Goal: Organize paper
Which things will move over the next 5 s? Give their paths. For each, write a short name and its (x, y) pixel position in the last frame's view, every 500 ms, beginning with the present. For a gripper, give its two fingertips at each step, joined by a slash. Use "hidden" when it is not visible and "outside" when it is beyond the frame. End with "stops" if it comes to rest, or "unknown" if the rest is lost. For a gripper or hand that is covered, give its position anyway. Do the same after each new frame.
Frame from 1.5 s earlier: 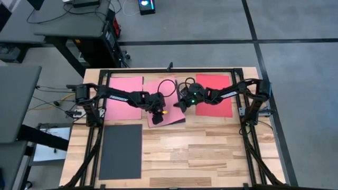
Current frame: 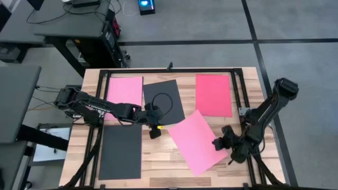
pink paper sheet: (198, 142) (198, 147) (198, 153) (198, 157) (202, 155) (205, 153) (209, 150) (215, 149) stops
robot's left gripper: (163, 119)/(164, 126) (163, 122)/(164, 129) (163, 123)/(164, 130) (164, 124)/(165, 131) (162, 127)/(163, 134) (162, 127)/(164, 134) (162, 127)/(164, 134) (163, 127)/(164, 134) (163, 126)/(164, 134) (165, 124)/(166, 131) (167, 116)/(167, 122)
robot's right gripper: (214, 146)/(214, 146) (216, 155)/(217, 154) (215, 151)/(219, 146) (195, 154)/(194, 146) (196, 150)/(195, 143) (208, 145)/(208, 138) (213, 143)/(216, 137) (219, 144)/(222, 138) (219, 143)/(222, 137) (195, 134)/(197, 128) (189, 125)/(190, 118)

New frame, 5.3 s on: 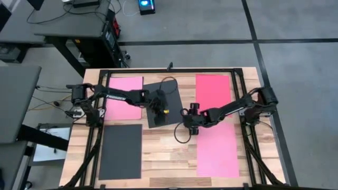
robot's left gripper: (165, 109)/(166, 114) (161, 101)/(163, 106) (162, 106)/(164, 111) stops

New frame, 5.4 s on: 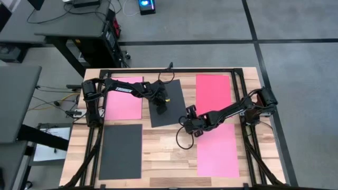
robot's left gripper: (162, 107)/(164, 111) (162, 107)/(164, 111) (162, 107)/(164, 111) (162, 107)/(164, 111) (162, 106)/(164, 111) (163, 101)/(165, 107) (164, 110)/(166, 116) (163, 109)/(165, 116) (164, 112)/(166, 118) (163, 111)/(165, 118) (162, 113)/(163, 116)
robot's right gripper: (189, 122)/(187, 119) (187, 121)/(186, 118) (187, 121)/(187, 120) (187, 117)/(187, 117) (184, 116)/(184, 116) stops

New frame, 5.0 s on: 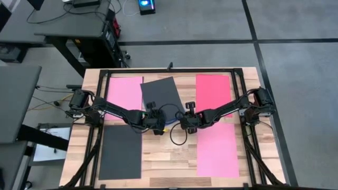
robot's left gripper: (162, 113)/(163, 116) (164, 112)/(166, 123) (164, 114)/(166, 125) (163, 113)/(166, 123) (159, 113)/(162, 123) (151, 115)/(155, 124) (157, 115)/(160, 125) (158, 115)/(161, 126) (159, 115)/(162, 125) (162, 114)/(165, 124) (161, 117)/(161, 118)
robot's right gripper: (184, 115)/(184, 115) (182, 117)/(182, 117) (178, 117)/(178, 117) (179, 118)/(179, 118) (179, 119)/(179, 119) (177, 118)/(177, 118) (177, 115)/(177, 115) stops

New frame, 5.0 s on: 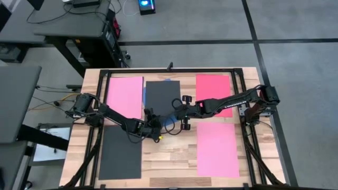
robot's left gripper: (161, 117)/(161, 118) (164, 115)/(164, 115) (168, 119)/(168, 119) (165, 128)/(165, 128) (161, 127)/(161, 127) (165, 120)/(165, 120) (163, 111)/(163, 111) (159, 112)/(159, 112) stops
robot's right gripper: (177, 113)/(177, 113) (181, 111)/(182, 111) (187, 115)/(187, 109) (186, 123)/(186, 118) (186, 128)/(186, 123) (183, 124)/(182, 118) (181, 119)/(180, 113) (178, 117)/(177, 112) (178, 115)/(177, 110) (180, 119)/(179, 113) (178, 119)/(177, 115)

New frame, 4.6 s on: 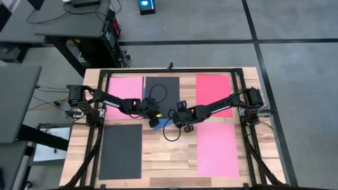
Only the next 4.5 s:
robot's left gripper: (159, 114)/(159, 114) (159, 114)/(159, 114) (159, 114)/(159, 114) (154, 109)/(154, 110) (150, 110)/(152, 117) (154, 109)/(156, 116) (155, 109)/(155, 109) (152, 102)/(152, 102) stops
robot's right gripper: (180, 120)/(178, 114) (178, 118)/(178, 116) (178, 117)/(178, 117) (175, 115)/(175, 115) (175, 111)/(175, 111) (176, 111)/(176, 111) (176, 111)/(176, 111) (176, 114)/(176, 113) (177, 118)/(177, 115) (180, 110)/(181, 107)

